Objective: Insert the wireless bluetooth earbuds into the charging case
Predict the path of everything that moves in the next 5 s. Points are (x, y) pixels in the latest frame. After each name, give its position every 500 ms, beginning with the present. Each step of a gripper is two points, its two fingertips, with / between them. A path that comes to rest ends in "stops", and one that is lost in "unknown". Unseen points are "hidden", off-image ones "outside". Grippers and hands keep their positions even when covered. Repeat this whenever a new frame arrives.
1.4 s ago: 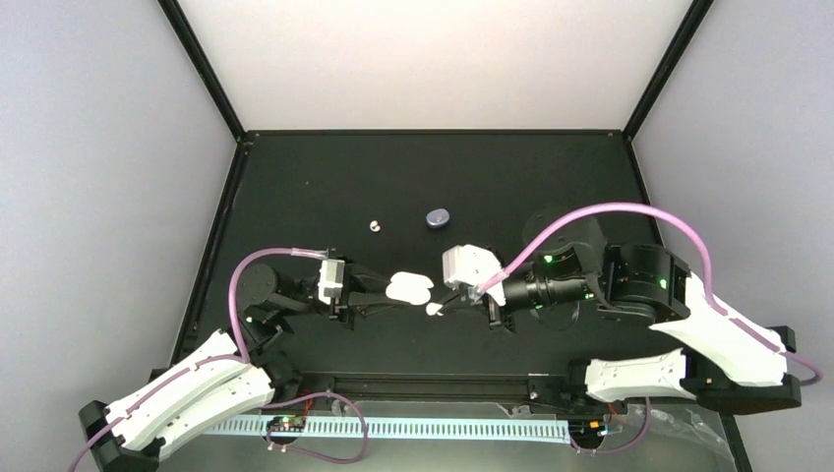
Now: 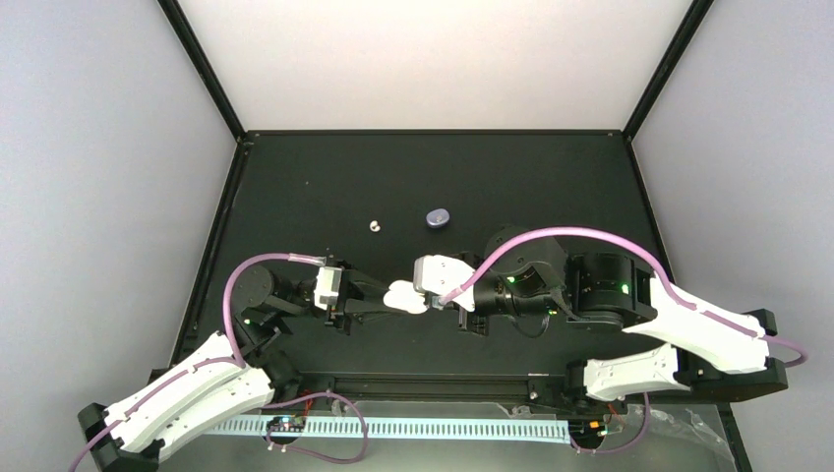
white charging case: (407, 297) (407, 297) (407, 294) (407, 291) (407, 287) (407, 283) (406, 282) (395, 276) (385, 270) (353, 281) (352, 284)
white earbud: (420, 308) (419, 307) (418, 305) (417, 302) (417, 298) (417, 294) (416, 293) (406, 285) (397, 278) (366, 287) (365, 290)
left gripper: (395, 291)/(408, 310) (395, 290)/(408, 310) (395, 288)/(408, 308) (395, 286)/(408, 305) (394, 283)/(409, 302) (394, 279)/(409, 299) (393, 279)/(408, 298) (382, 276)/(399, 293) (372, 274)/(390, 287) (340, 287)/(360, 296) (339, 291)/(359, 299)
right gripper: (425, 303)/(425, 309) (423, 301)/(423, 308) (421, 299)/(421, 305) (422, 295)/(421, 303) (424, 290)/(422, 299) (426, 285)/(422, 296) (431, 282)/(426, 290) (445, 252)/(443, 260) (458, 222)/(459, 231) (388, 227)/(386, 238) (359, 222)/(358, 235)

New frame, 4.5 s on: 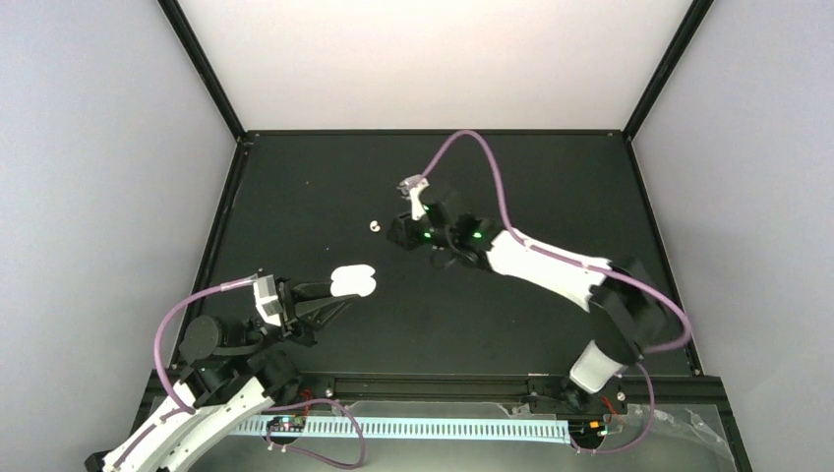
right gripper: (390, 227)/(388, 239) (361, 223)/(360, 235) (358, 218)/(358, 231) (367, 219)/(367, 232) (368, 220)/(369, 233) (369, 222)/(372, 235) (373, 225)/(377, 240) (369, 222)/(371, 235) (368, 225)/(373, 235) (378, 233)/(382, 239) (402, 244)/(405, 250)

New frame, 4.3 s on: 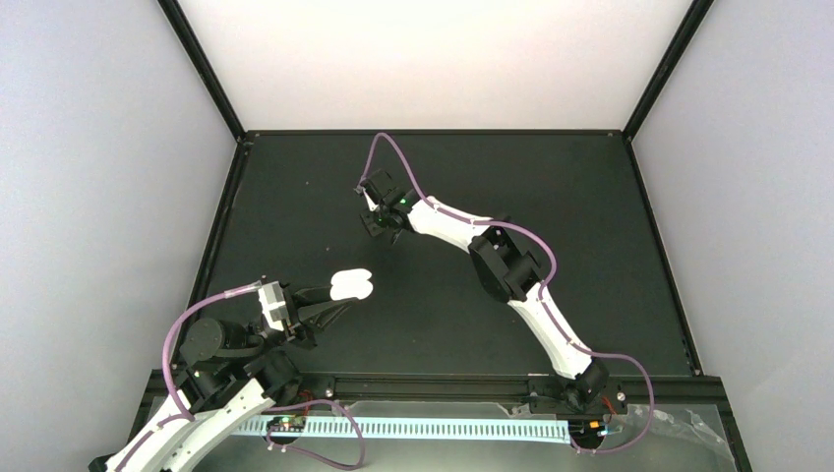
right gripper: (369, 228)/(373, 235) (392, 239)/(396, 246) (416, 250)/(419, 257) (434, 261)/(439, 267) (439, 268)/(444, 275) (435, 272)/(442, 281) (442, 270)/(445, 282) (445, 269)/(446, 283) (434, 268)/(437, 282) (425, 266)/(430, 279) (422, 264)/(427, 275)

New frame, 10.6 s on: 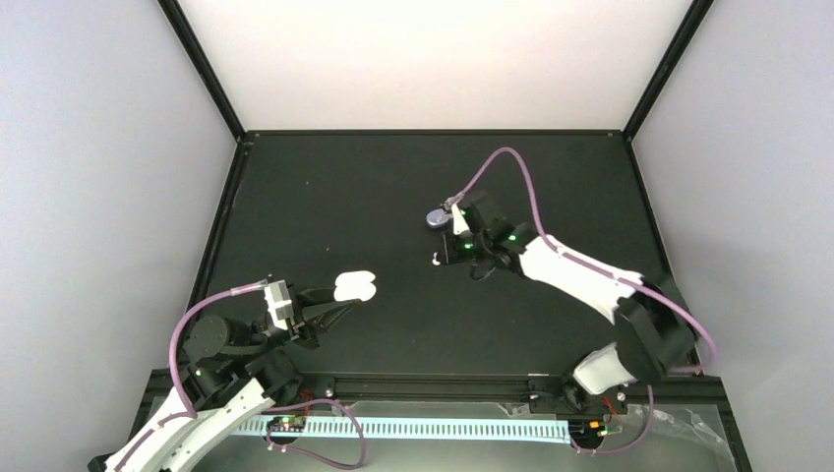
white charging case: (354, 286) (376, 291) (411, 299) (434, 306) (437, 308) (439, 311) stops
white earbud: (367, 292) (387, 299) (419, 308) (441, 316) (444, 320) (446, 323) stops
white earbud: (435, 259) (459, 272) (459, 290) (456, 303) (455, 309) (455, 314) (455, 319) (457, 321) (454, 320) (449, 316) (443, 312)
left gripper: (341, 292)/(361, 300) (363, 293)/(380, 305) (400, 297)/(412, 312) (424, 300)/(433, 319) (428, 303)/(435, 321) (431, 305)/(437, 323) (431, 307)/(438, 325) (433, 310)/(439, 329) (435, 309)/(440, 328) stops
right gripper: (437, 256)/(439, 262) (462, 271)/(464, 276) (464, 289)/(465, 294) (461, 301)/(461, 306) (455, 303)/(455, 308) (448, 306)/(449, 311) (446, 308)/(447, 314) (447, 311)/(448, 316) (447, 310)/(449, 317) stops

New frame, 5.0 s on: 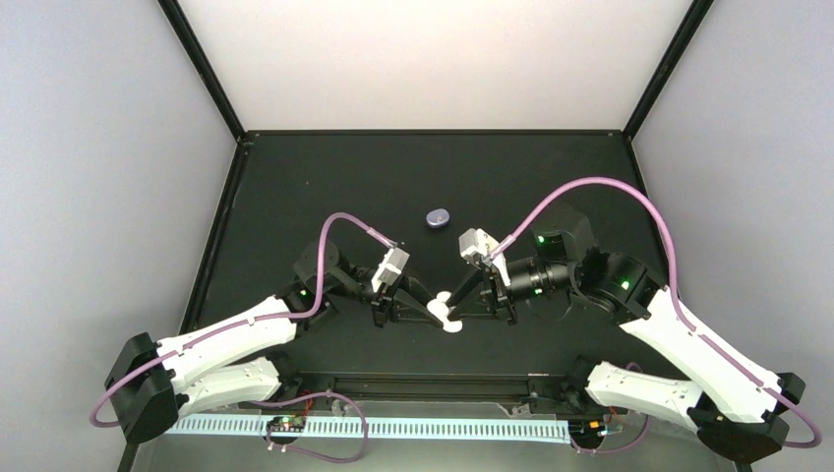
white charging case: (444, 312) (446, 306) (446, 296) (444, 286) (443, 286) (442, 287) (442, 288) (439, 291) (438, 294) stops
white earbud: (452, 325) (455, 319) (455, 308) (453, 299) (453, 298) (452, 297) (452, 297) (450, 300) stops
white earbud: (443, 312) (451, 301) (460, 297) (442, 285) (438, 284) (435, 284) (434, 285) (431, 288) (430, 291) stops
left gripper: (437, 304)/(443, 323) (438, 300)/(446, 319) (437, 291)/(447, 309) (434, 282)/(446, 299) (433, 282)/(445, 299) (433, 282)/(444, 299) (433, 283)/(444, 300) (430, 285)/(442, 302) (429, 289)/(441, 306) stops
right gripper: (447, 304)/(451, 317) (452, 291)/(451, 309) (452, 270)/(450, 288) (450, 274)/(446, 291) (446, 276)/(444, 289) (442, 278)/(442, 287) (439, 279)/(439, 286) (438, 283)/(438, 289) stops

